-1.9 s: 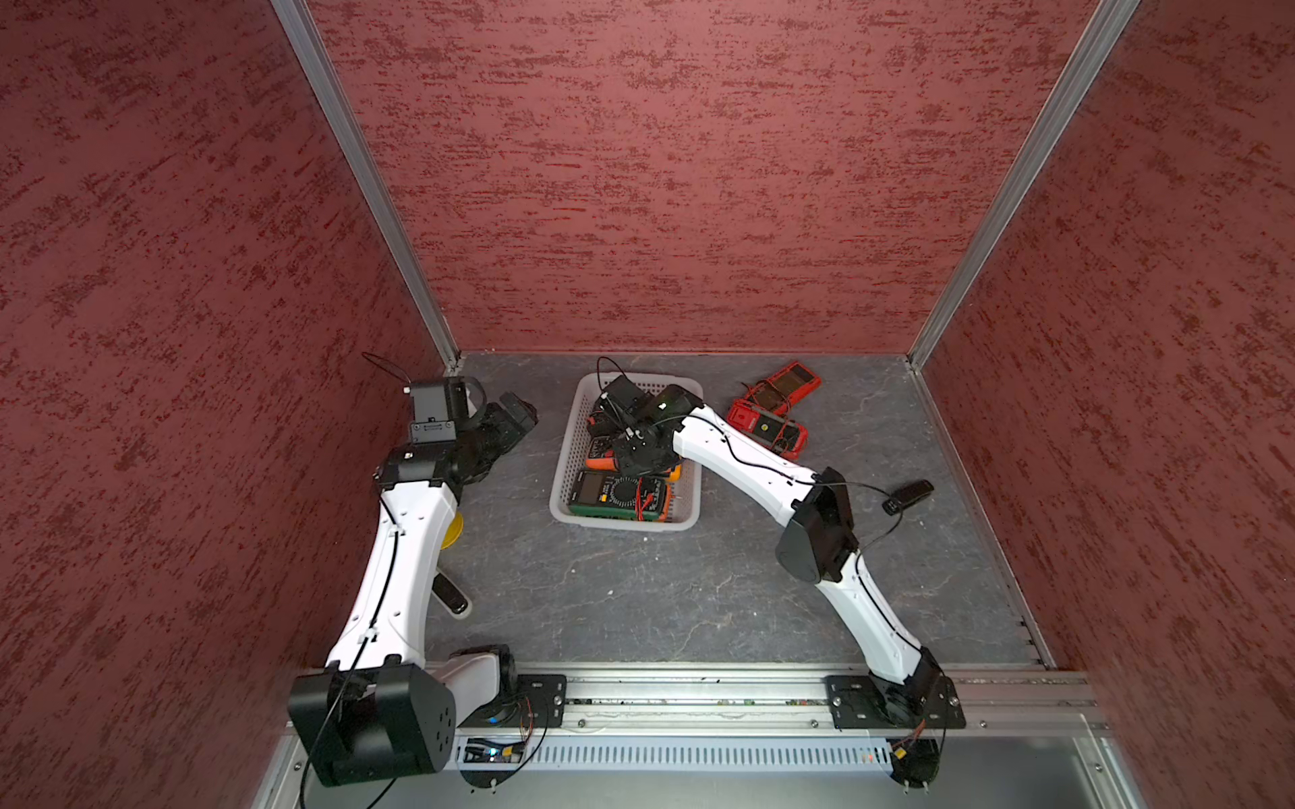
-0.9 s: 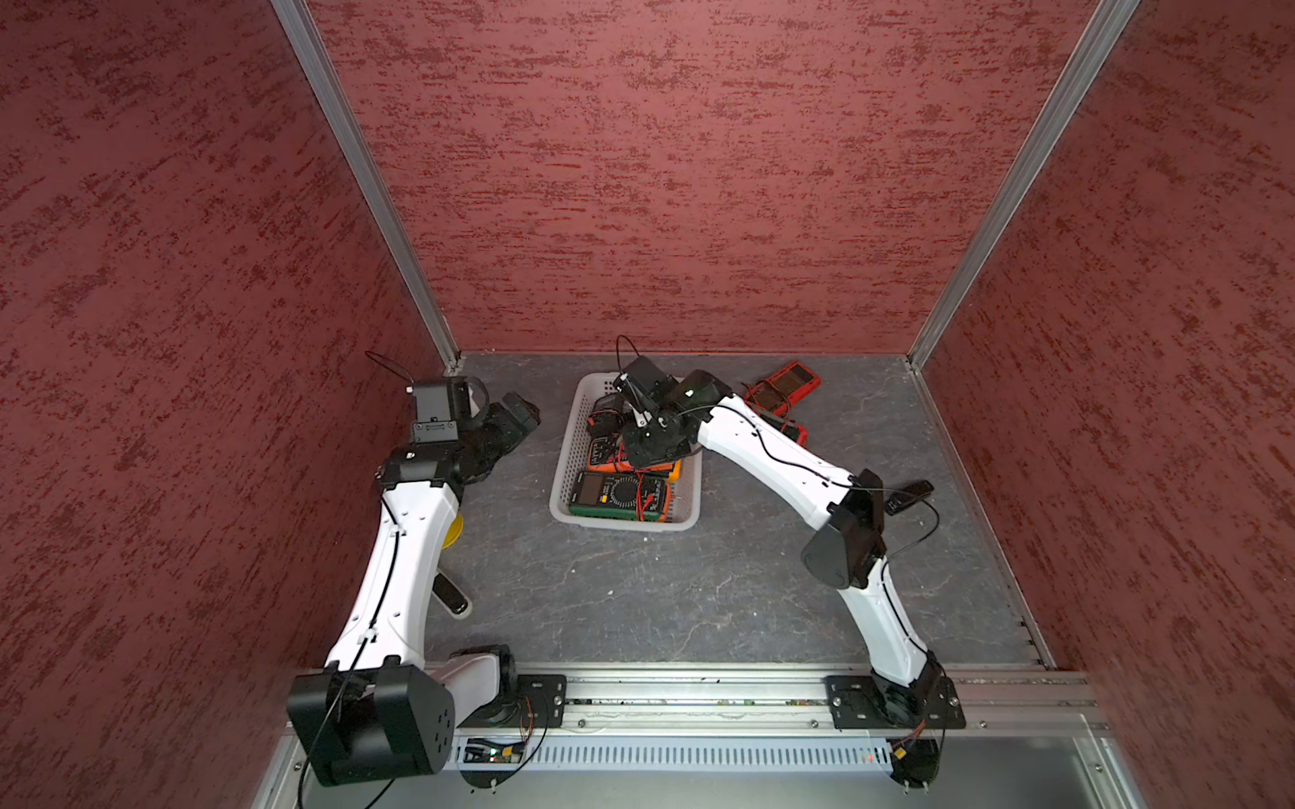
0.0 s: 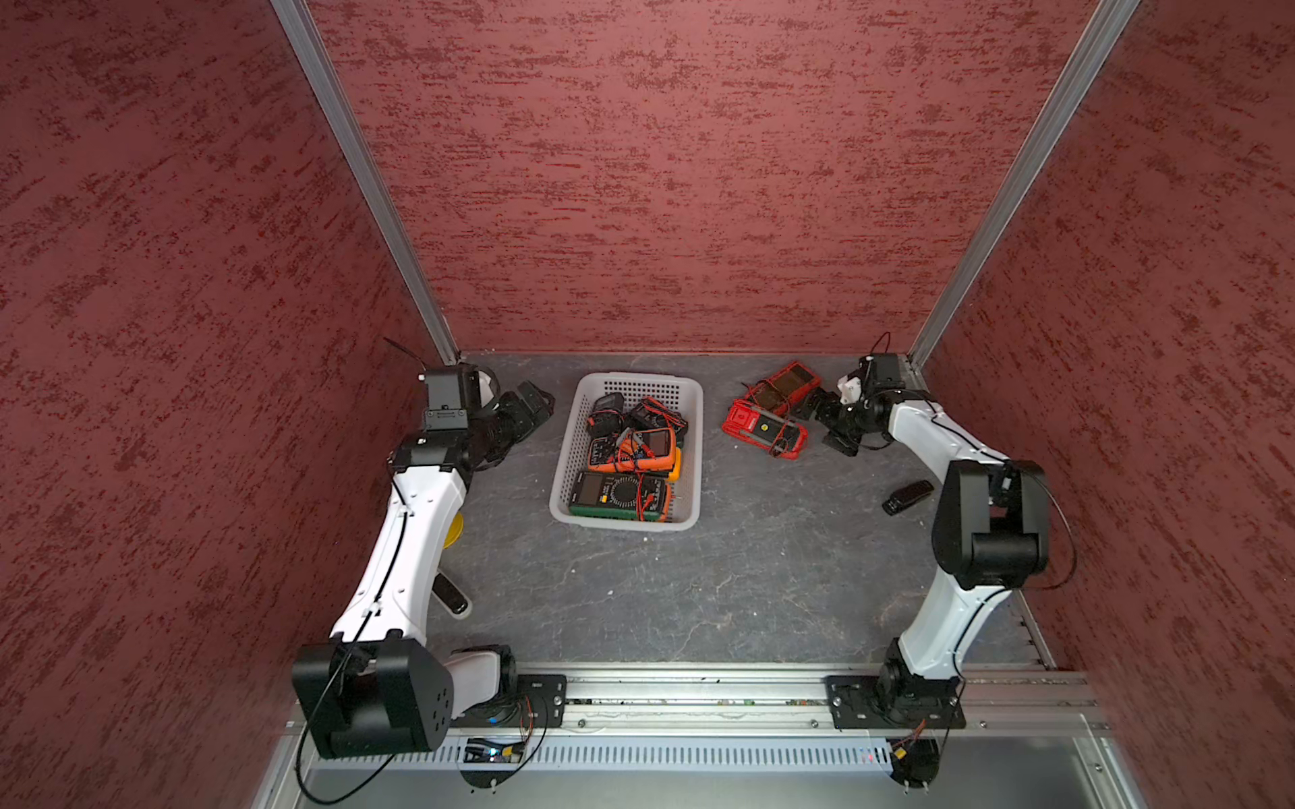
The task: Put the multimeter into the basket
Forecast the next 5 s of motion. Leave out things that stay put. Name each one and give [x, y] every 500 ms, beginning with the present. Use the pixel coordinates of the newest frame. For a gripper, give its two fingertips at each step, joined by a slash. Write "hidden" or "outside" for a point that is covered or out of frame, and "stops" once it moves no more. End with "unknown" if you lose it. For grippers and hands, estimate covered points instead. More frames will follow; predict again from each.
bright red multimeter: [765, 427] [759, 429] [759, 429] [754, 429] [748, 429] [752, 435] [762, 437] [773, 437] [769, 421] [704, 362] [651, 387]
robot's right gripper: [790, 412]/[821, 439] [773, 411]/[800, 431] [772, 423]/[798, 445] [769, 422]/[786, 445] [765, 425]/[774, 440] [770, 429]/[780, 445] [778, 423]/[788, 438] [786, 423]/[795, 438] [785, 409]/[794, 424] [729, 352]/[735, 365] [655, 370]/[661, 383]

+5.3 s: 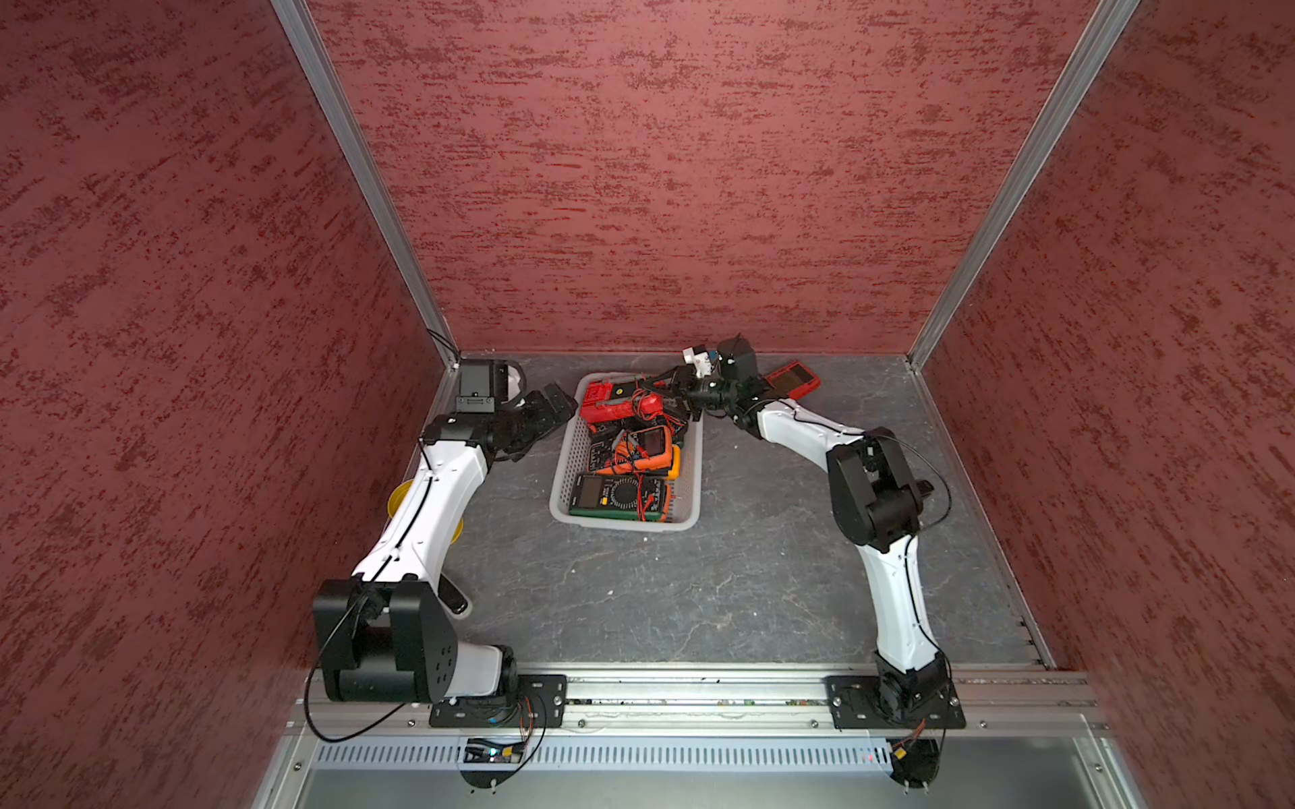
robot's right gripper: [647, 382]/[654, 395] [648, 383]/[655, 396] [648, 382]/[667, 409] [673, 378]/[704, 402] [752, 356]/[788, 372] [764, 374]/[804, 386] [764, 388]/[805, 397] [780, 411]/[811, 416] [789, 410]/[820, 418] [765, 374]/[803, 391] [762, 394]/[802, 408]

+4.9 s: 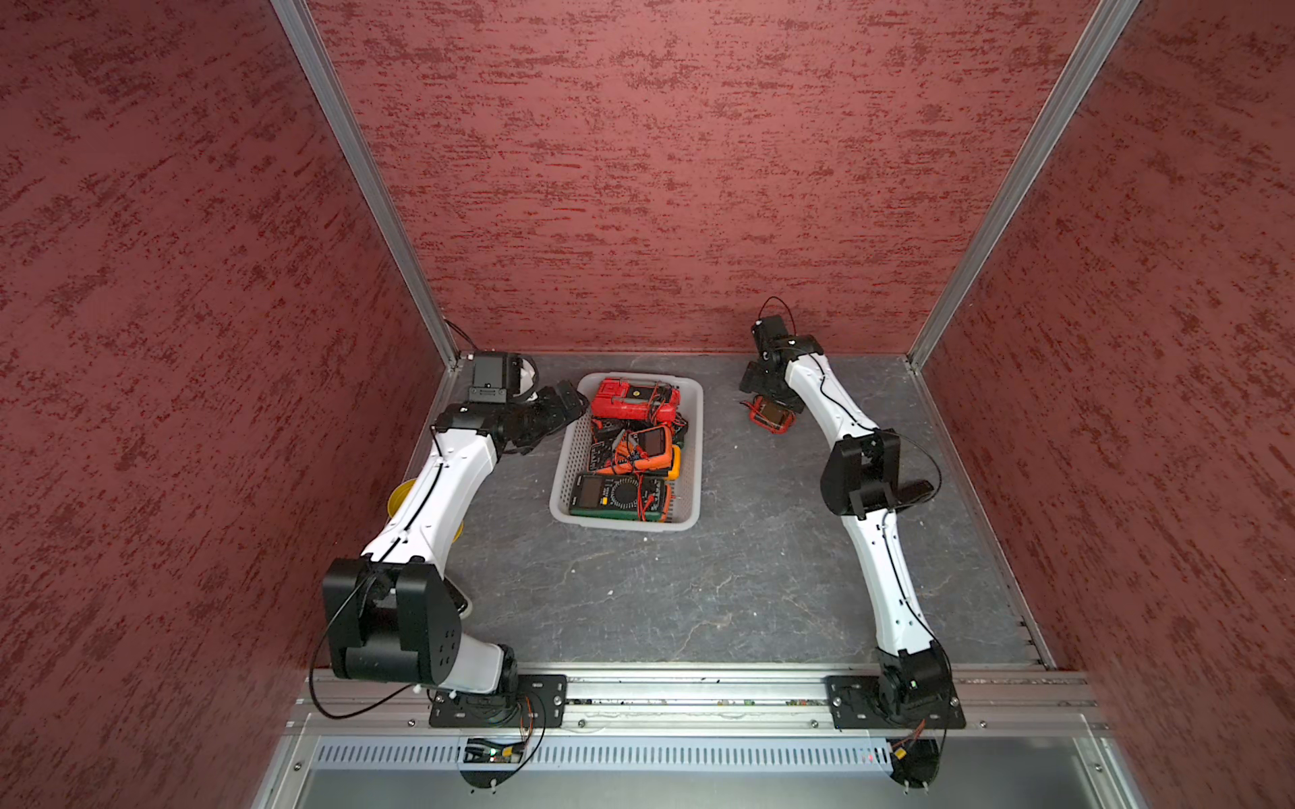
red multimeter with large dark face: [779, 400] [783, 403] [790, 405] [795, 406] [795, 405] [793, 404] [746, 363] [655, 387] [615, 460] [617, 478] [619, 479]
robot's left gripper: [549, 429]/[588, 402] [549, 430]/[588, 404] [549, 430]/[588, 404] [549, 430]/[587, 404] [545, 429]/[584, 402] [544, 429]/[582, 402] [541, 432]/[580, 404] [530, 431]/[566, 399] [525, 442]/[561, 409] stops
robot's right gripper: [758, 388]/[797, 403] [769, 414]/[810, 425] [778, 417]/[818, 431] [777, 418]/[817, 428] [775, 420]/[812, 430] [774, 424]/[813, 430] [735, 391]/[774, 382] [667, 430]/[697, 398] [643, 497]/[661, 457] stops

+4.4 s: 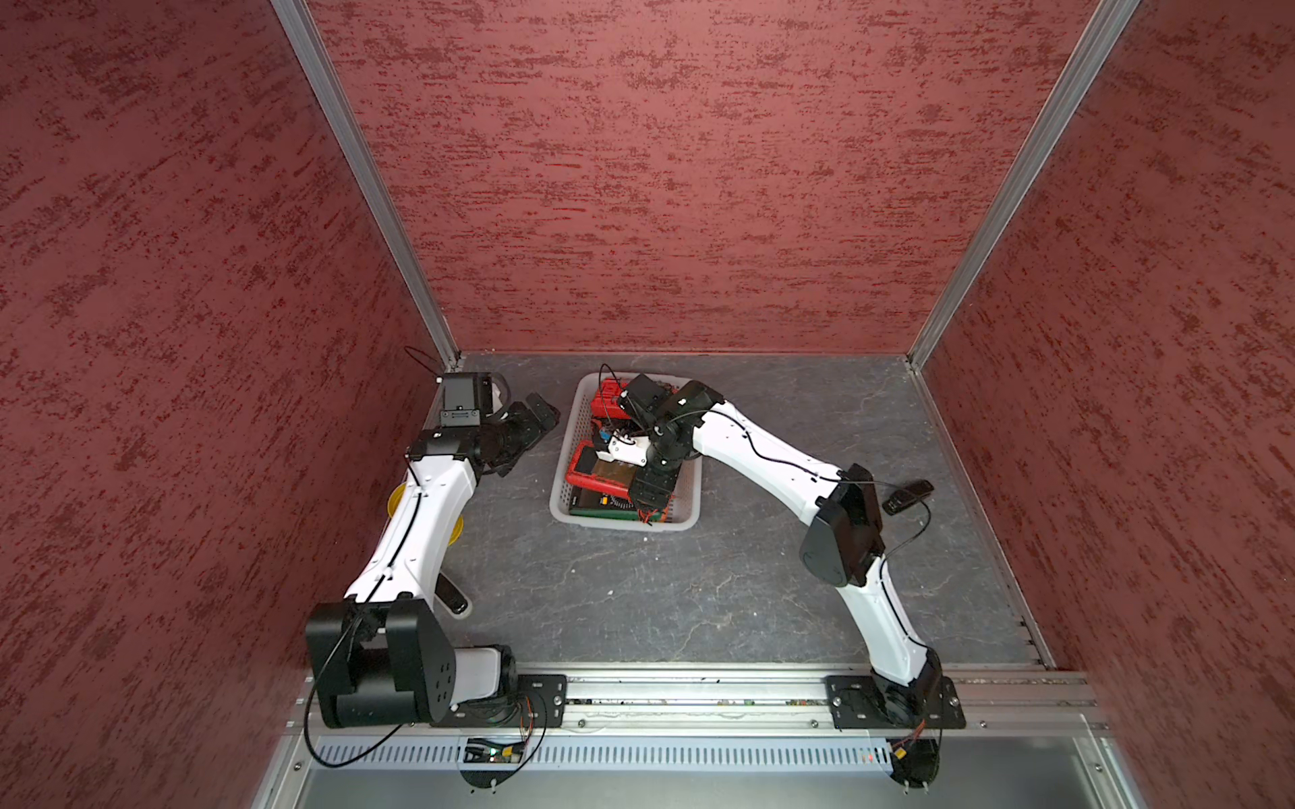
robot's left gripper: [523, 448]/[558, 413] [523, 448]/[557, 414] [523, 448]/[557, 414] [515, 439]/[552, 407] [503, 435]/[545, 413] [504, 435]/[550, 429] [503, 428]/[549, 426] [496, 431]/[544, 430] [505, 450]/[551, 448] stops
robot's right gripper: [643, 503]/[657, 462] [644, 504]/[657, 460] [634, 492]/[649, 447] [692, 411]/[732, 377] [839, 388]/[899, 397] [868, 420]/[922, 438] [871, 432]/[923, 452] [873, 463]/[924, 485] [870, 461]/[921, 483] [865, 456]/[915, 476] [831, 456]/[881, 462]

